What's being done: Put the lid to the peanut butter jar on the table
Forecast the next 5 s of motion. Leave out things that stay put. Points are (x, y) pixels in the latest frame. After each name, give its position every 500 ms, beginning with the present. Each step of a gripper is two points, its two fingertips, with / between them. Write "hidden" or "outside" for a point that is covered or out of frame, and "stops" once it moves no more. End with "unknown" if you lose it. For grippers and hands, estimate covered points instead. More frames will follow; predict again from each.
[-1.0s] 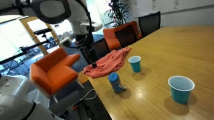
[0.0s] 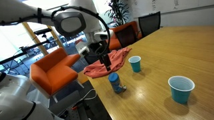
blue jar lid: (113, 77) (113, 77) (113, 77) (113, 77) (113, 77) (113, 77) (113, 77) (112, 74) (111, 72) (109, 71) (106, 75)
gripper: (109, 70)/(103, 64) (116, 75)/(108, 70) (115, 77)/(108, 71) (115, 79)/(108, 73) (116, 79)/(109, 74) (117, 79)/(110, 74) (116, 79)/(111, 75) (116, 78)/(110, 74) (115, 74)/(109, 69) (113, 70)/(107, 66) (107, 73)/(101, 71)

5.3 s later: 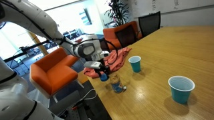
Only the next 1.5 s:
gripper: (108, 78)/(101, 77) (110, 77)/(102, 78) (109, 75)/(100, 77) (105, 68)/(96, 70)

